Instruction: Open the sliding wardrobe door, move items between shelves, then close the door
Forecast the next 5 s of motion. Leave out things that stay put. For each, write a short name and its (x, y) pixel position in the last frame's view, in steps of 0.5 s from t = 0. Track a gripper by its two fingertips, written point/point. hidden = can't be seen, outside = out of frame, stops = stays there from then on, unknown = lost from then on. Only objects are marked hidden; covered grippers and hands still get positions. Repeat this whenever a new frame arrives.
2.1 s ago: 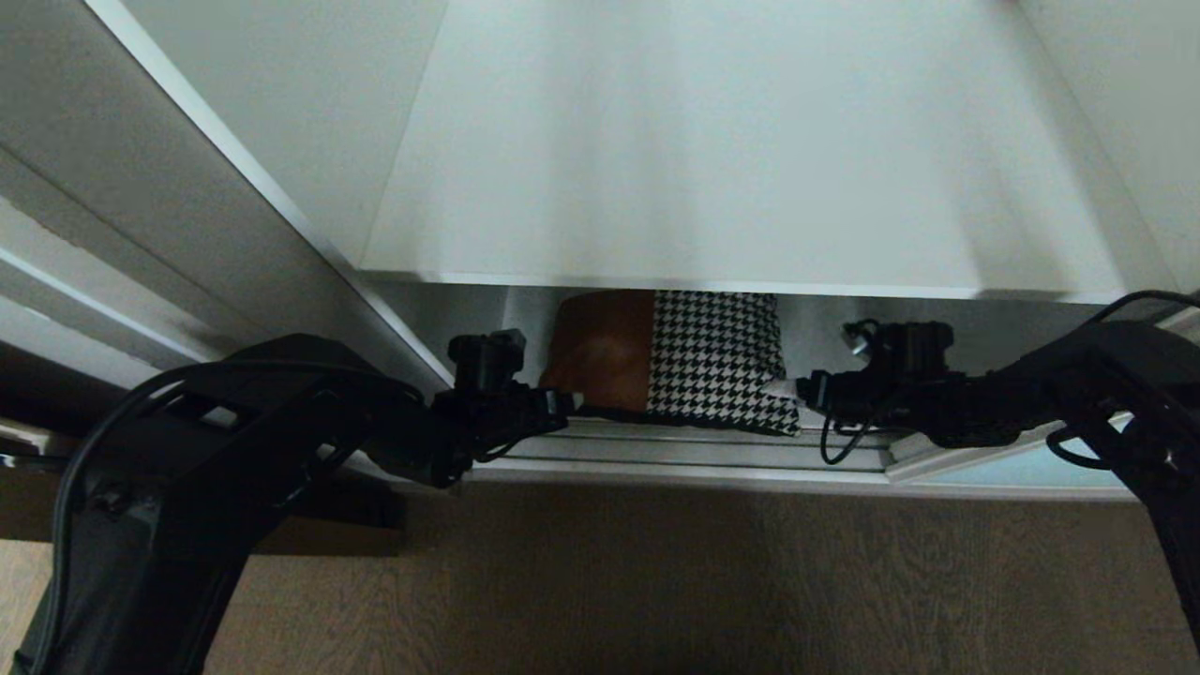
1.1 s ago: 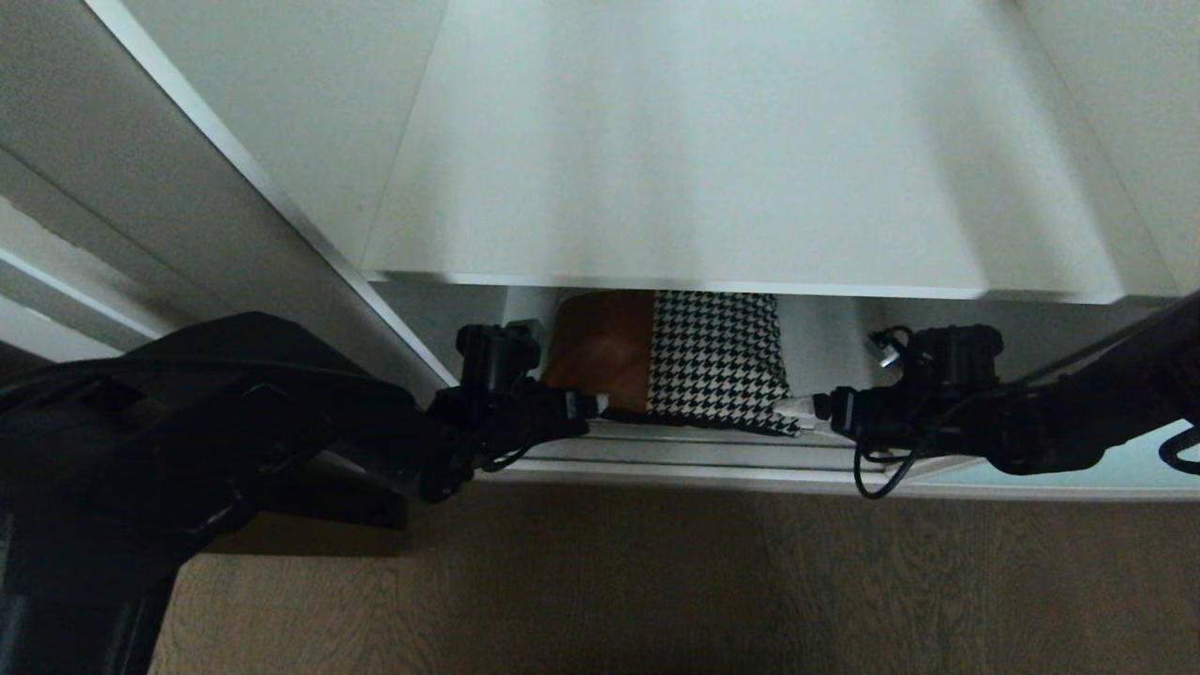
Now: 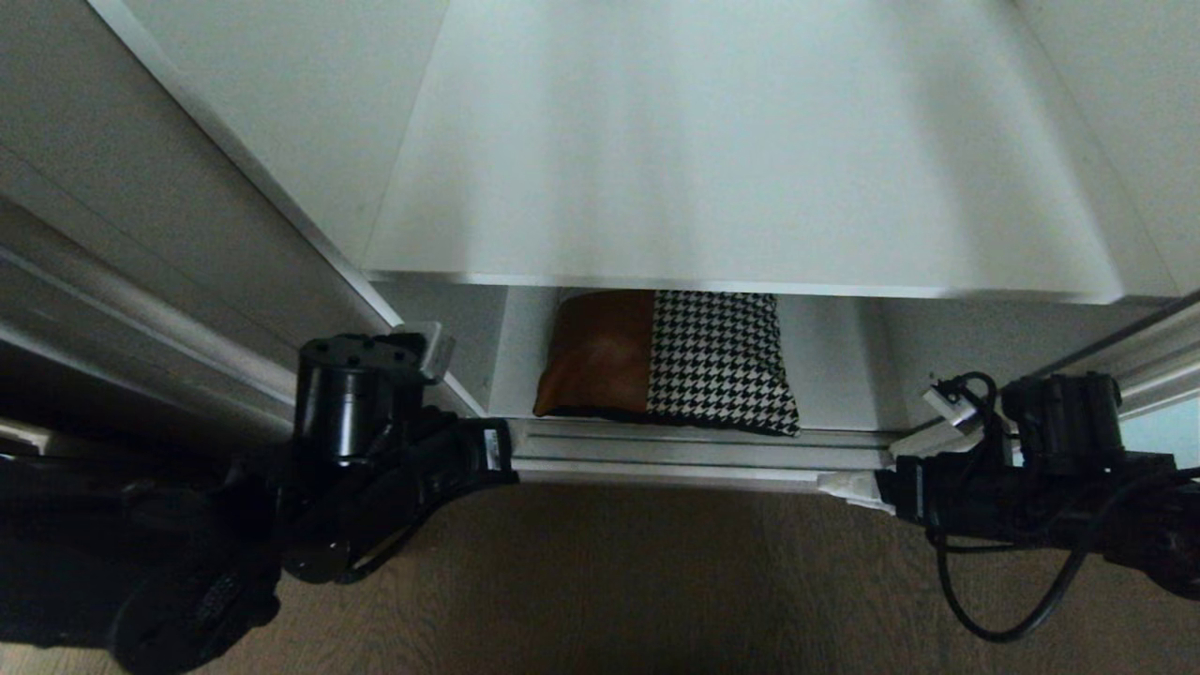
robot's left gripper: (469, 418)/(520, 420) (390, 445)/(392, 445) (208, 478)/(211, 478) (21, 547)/(24, 546) outside outside outside stops
robot's right gripper: (822, 477)/(849, 488) (888, 533)/(889, 533) (978, 597)/(978, 598) outside outside outside outside outside outside outside outside

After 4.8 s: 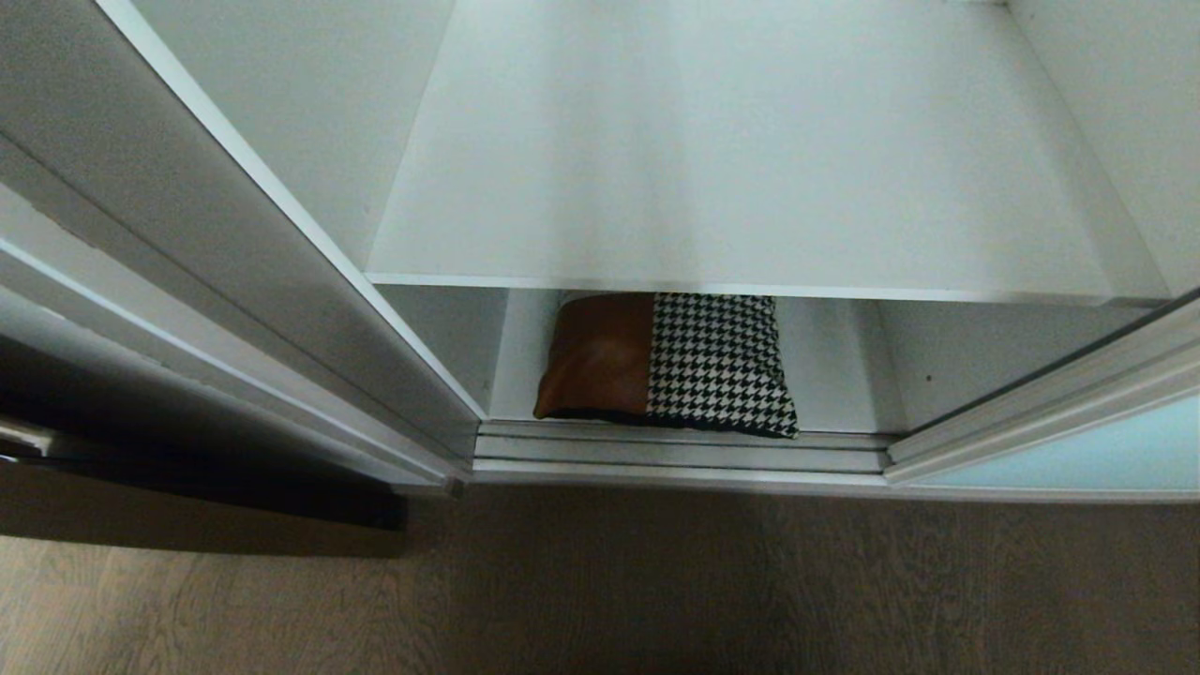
light blue sliding wardrobe door: (1110, 435) (1110, 435) (1110, 435) (1110, 435) (1110, 435) (1105, 412) (1089, 343) stops

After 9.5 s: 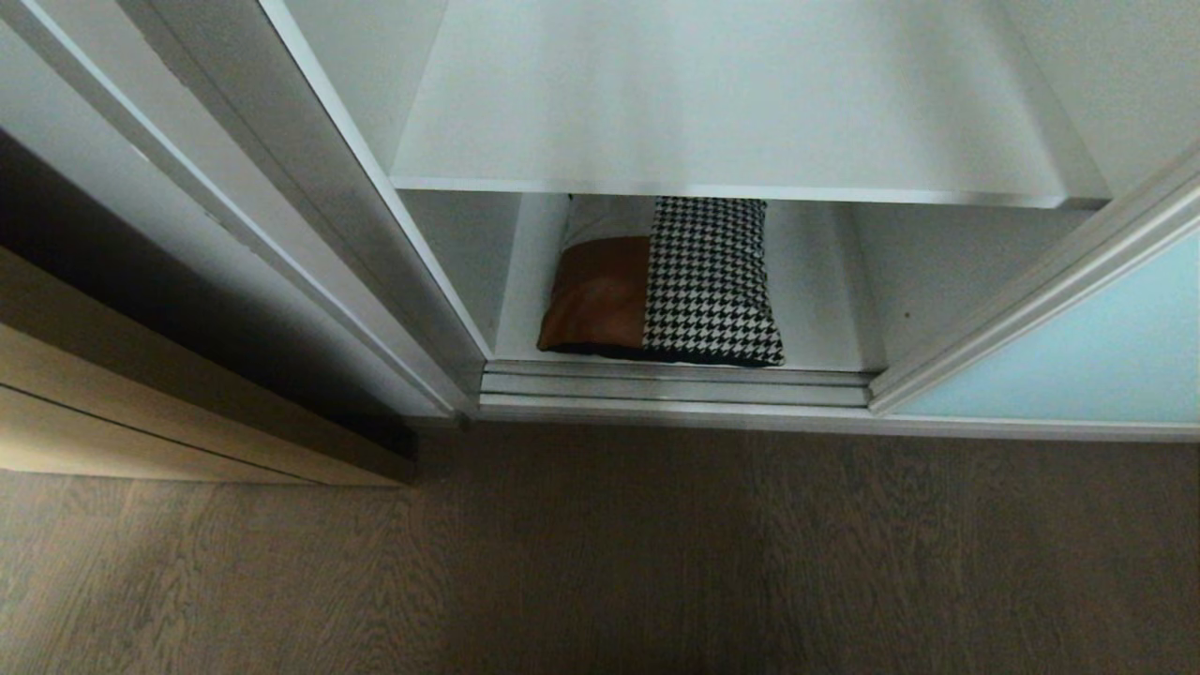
light blue sliding wardrobe door: (1087, 334) (1081, 326) (1075, 318) (1067, 305) (1047, 275) (1028, 253) (1017, 246) stops
robot's right gripper: outside outside outside outside (1144, 143)/(1144, 144) outside outside outside outside (1185, 121)/(1186, 121) (1045, 90)/(1047, 91)

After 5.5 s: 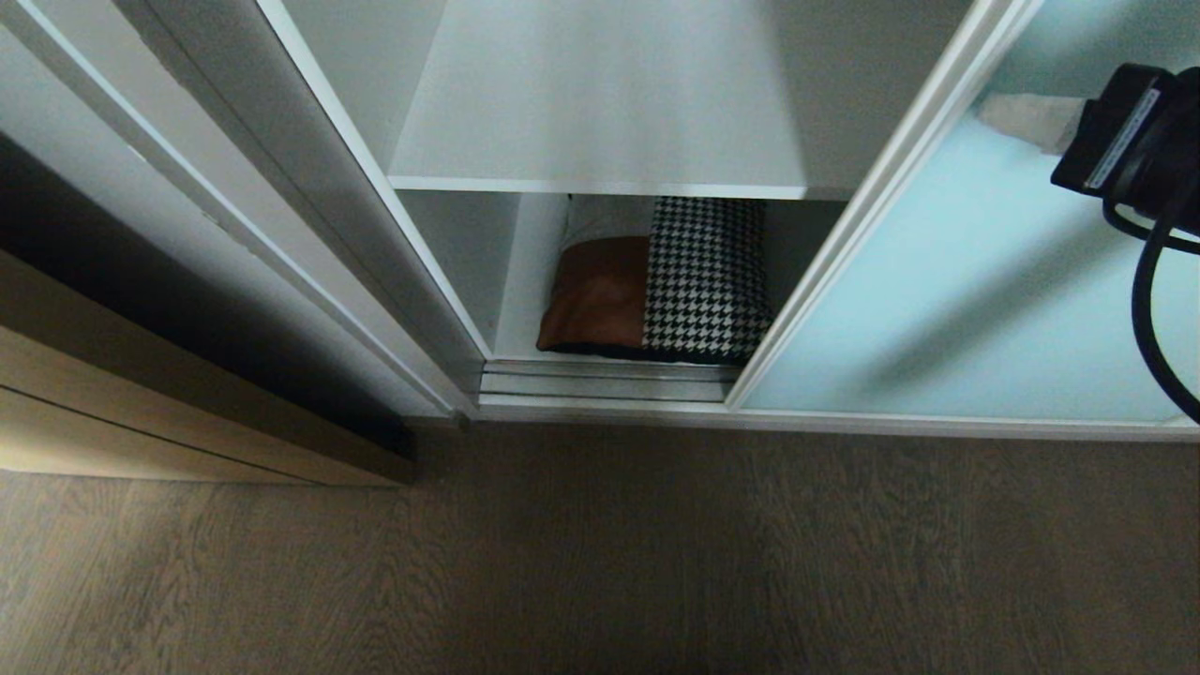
light blue sliding wardrobe door: (1014, 244) (1006, 242) (998, 236) (962, 220) (896, 208) (850, 199) (808, 191) (768, 184) (756, 182) (745, 181) (735, 180)
robot's right gripper: (998, 88)/(999, 88) (970, 95)/(972, 95) (904, 112)/(905, 112) (795, 98)/(796, 99) (754, 89)/(756, 90) (1039, 89)/(1040, 89) outside outside outside outside outside

